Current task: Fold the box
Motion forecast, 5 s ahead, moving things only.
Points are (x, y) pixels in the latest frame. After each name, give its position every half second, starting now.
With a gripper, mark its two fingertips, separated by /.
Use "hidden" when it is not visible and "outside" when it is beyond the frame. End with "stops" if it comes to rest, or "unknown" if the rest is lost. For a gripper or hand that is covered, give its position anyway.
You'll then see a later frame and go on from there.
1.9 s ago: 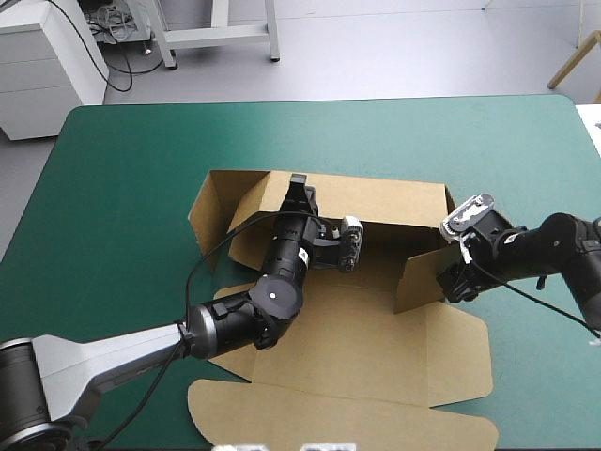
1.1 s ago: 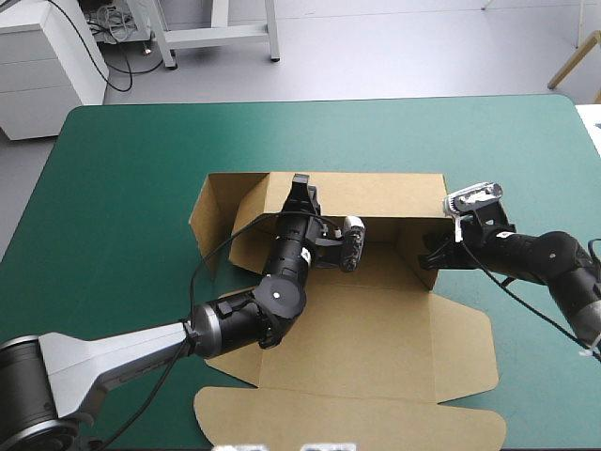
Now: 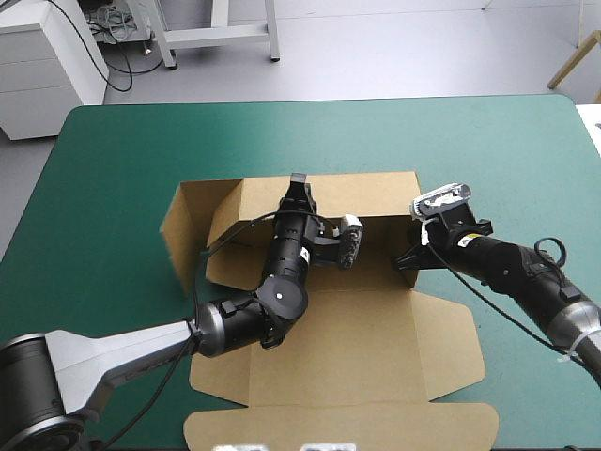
brown cardboard box: (329, 310) (355, 309) (349, 299) (355, 295) (361, 292) (360, 290) (360, 289) (360, 289) (360, 289) (363, 291) (366, 290)
left gripper: (299, 209)/(299, 216) (321, 219)/(321, 226) (323, 210)/(323, 218) (249, 200)/(249, 205) (174, 189)/(174, 193) (126, 186)/(126, 190) (105, 190)/(105, 194) (104, 193)/(104, 196) (104, 193)/(104, 197) (105, 195)/(105, 199) (113, 196)/(113, 200)
right gripper: (406, 243)/(409, 231) (405, 215)/(417, 199) (400, 195)/(418, 184) (415, 197)/(431, 190) (430, 199)/(443, 195) (429, 186)/(453, 182) (437, 168)/(463, 163) (430, 183)/(458, 180) (423, 210)/(451, 209) (429, 212)/(448, 210) (433, 208)/(444, 205)

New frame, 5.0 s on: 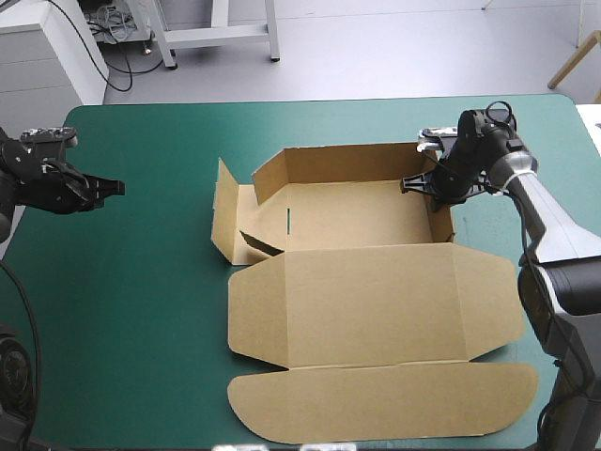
brown cardboard box: (368, 293) (343, 259) (329, 254) (318, 266) (307, 277) (299, 286) (295, 288) (290, 291) (284, 297) (274, 301) (285, 303)
left gripper: (109, 197)/(109, 201) (146, 187)/(146, 192) (181, 177)/(181, 182) (194, 177)/(194, 183) (207, 178)/(207, 184) (216, 183)/(215, 189) (217, 196)/(216, 202) (219, 209)/(217, 216) (217, 219)/(214, 225) (212, 222)/(209, 226) (215, 222)/(205, 222)
right gripper: (434, 211)/(445, 209) (427, 179)/(437, 177) (422, 172)/(432, 171) (400, 180)/(410, 179) (378, 188)/(388, 187) (361, 194)/(371, 192) (352, 196)/(362, 194) (343, 197)/(353, 195) (338, 205)/(348, 203) (340, 213)/(350, 211) (356, 219)/(367, 217)

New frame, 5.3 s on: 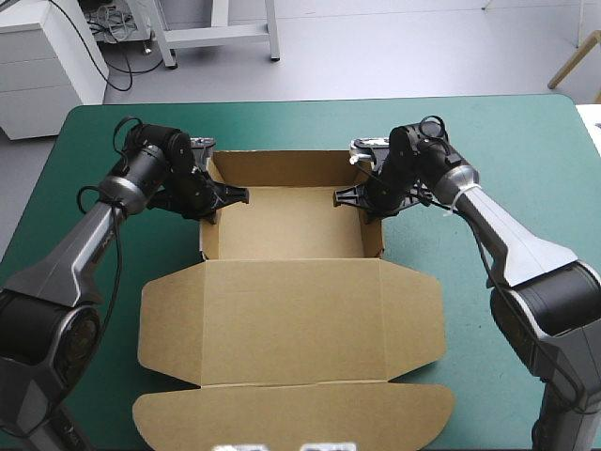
brown cardboard box: (292, 304) (321, 304) (328, 303) (332, 299) (332, 293) (332, 293) (332, 293) (332, 293) (333, 293) (343, 291) (417, 274)
left gripper: (216, 222)/(203, 220) (245, 228)/(232, 225) (258, 221)/(232, 219) (266, 202)/(227, 198) (261, 165)/(228, 162) (241, 148)/(213, 145) (221, 132)/(198, 129) (205, 177)/(185, 172) (179, 275)/(163, 264) (157, 361)/(141, 347) (140, 401)/(124, 382)
right gripper: (367, 223)/(377, 220) (390, 222)/(401, 220) (393, 219)/(412, 215) (396, 205)/(419, 201) (394, 175)/(418, 173) (395, 181)/(419, 178) (396, 188)/(420, 185) (395, 208)/(418, 204) (394, 215)/(414, 210) (406, 207)/(416, 205) (492, 195)/(502, 193)

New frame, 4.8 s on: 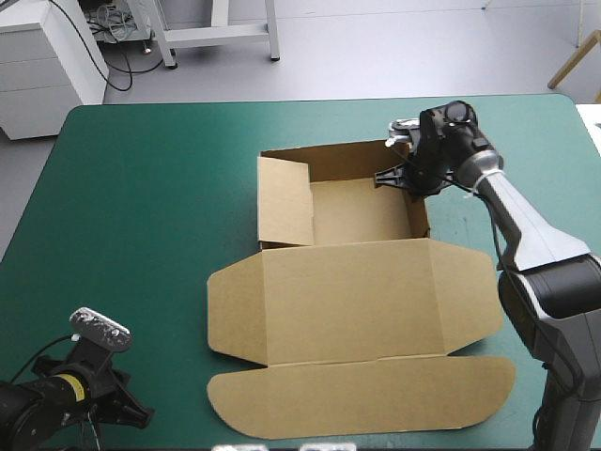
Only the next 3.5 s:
brown cardboard box: (354, 288) (489, 258) (516, 264) (530, 263) stops
left gripper: (145, 394)/(129, 378) (134, 409)/(119, 388) (133, 410)/(118, 388) (132, 409)/(117, 387) (132, 408)/(117, 387) (139, 396)/(123, 377) stops
right gripper: (413, 201)/(423, 198) (582, 188)/(593, 186) outside outside outside (528, 301)/(542, 283) (481, 377)/(493, 356) (477, 384)/(489, 362)

